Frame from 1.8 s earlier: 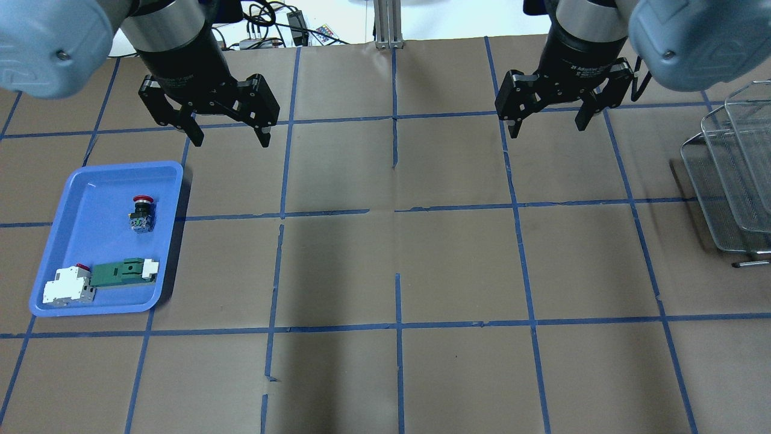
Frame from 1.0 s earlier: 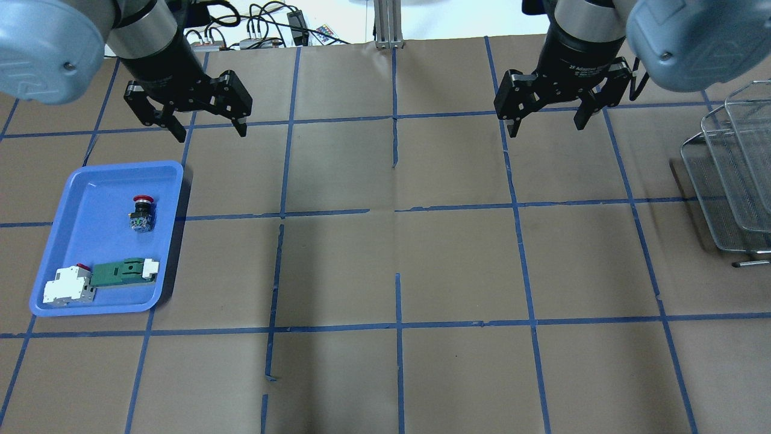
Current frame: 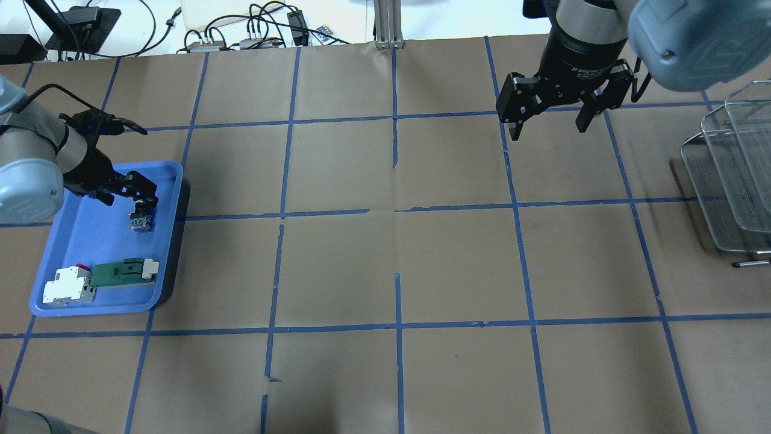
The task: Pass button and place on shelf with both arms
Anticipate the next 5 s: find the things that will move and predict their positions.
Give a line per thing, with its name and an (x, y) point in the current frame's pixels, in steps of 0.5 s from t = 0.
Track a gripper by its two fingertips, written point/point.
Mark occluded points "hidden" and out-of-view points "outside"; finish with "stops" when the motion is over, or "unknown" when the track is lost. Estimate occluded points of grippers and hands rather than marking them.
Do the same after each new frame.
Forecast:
red-capped push button: (142, 213) (142, 213) (142, 213) (141, 212) (139, 189) (177, 153) (276, 133) (358, 132) (416, 138) (474, 145) (488, 141)
robot's left gripper: (116, 203)/(156, 203) (120, 225)/(155, 227) (127, 229)/(160, 230) (135, 226)/(152, 227) (132, 202)/(147, 205) (168, 157)/(178, 168) (275, 131)/(279, 148) (367, 131)/(368, 151) (448, 138)/(448, 161) (466, 149)/(466, 173) (472, 142)/(473, 166)
robot's right gripper: (517, 136)/(579, 128) (517, 137)/(578, 128) (516, 137)/(577, 129) (516, 136)/(578, 128) (524, 117)/(590, 108) (526, 124)/(588, 105) (519, 132)/(563, 98) (536, 135)/(554, 89) (546, 150)/(542, 98) (553, 152)/(540, 98) (538, 178)/(524, 122)

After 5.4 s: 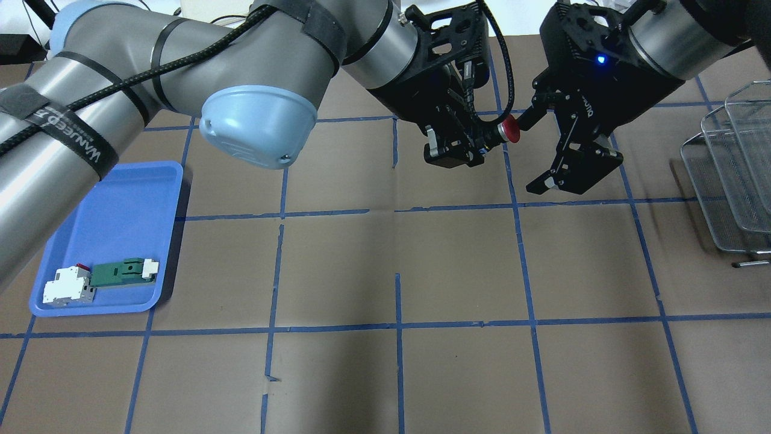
red-capped push button: (493, 136) (495, 132) (495, 130) (496, 128) (496, 128) (497, 128) (499, 127) (501, 127) (502, 127) (503, 126) (507, 121)
robot's left gripper: (478, 139)/(479, 163) (478, 136)/(478, 160) (478, 134)/(479, 158) (478, 133)/(479, 157) (478, 133)/(480, 157) (479, 133)/(481, 157) (481, 132)/(483, 157) (482, 133)/(484, 157) (482, 133)/(484, 158) (484, 130)/(485, 155) (485, 117)/(487, 148)
robot's right gripper: (532, 190)/(519, 132) (530, 177)/(520, 118) (530, 166)/(522, 107) (520, 155)/(515, 95) (513, 156)/(509, 97) (514, 147)/(510, 87) (511, 156)/(507, 98) (509, 163)/(506, 105) (506, 160)/(503, 111) (501, 149)/(499, 123) (501, 146)/(500, 124)

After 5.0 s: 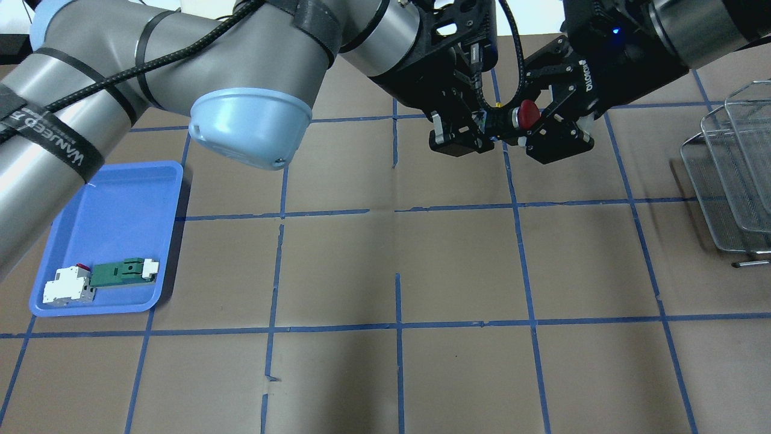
red-capped push button: (507, 121) (505, 122) (557, 124) (616, 125) (699, 113) hidden hidden hidden hidden hidden hidden
robot's left gripper: (485, 117)/(487, 148) (480, 104)/(483, 156) (457, 98)/(461, 157) (372, 82)/(388, 133) (278, 91)/(318, 123) (221, 121)/(279, 128) (199, 142)/(259, 138) stops
robot's right gripper: (501, 146)/(500, 124) (502, 147)/(501, 125) (507, 147)/(505, 126) (592, 145)/(590, 124) (729, 119)/(729, 100) outside outside outside outside outside (744, 147)/(762, 96)

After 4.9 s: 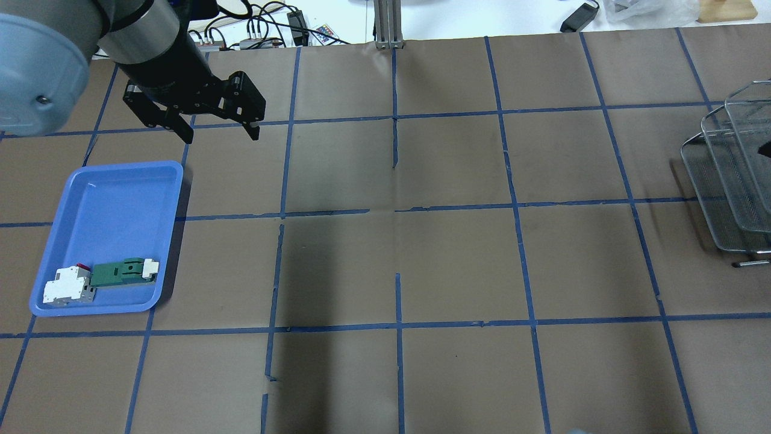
robot's right gripper: outside (642, 156)/(675, 110) (548, 161)/(601, 127) (535, 118)/(597, 97) (534, 109)/(599, 95) (536, 111)/(602, 99) (545, 112)/(612, 103) (558, 118)/(628, 116) stops

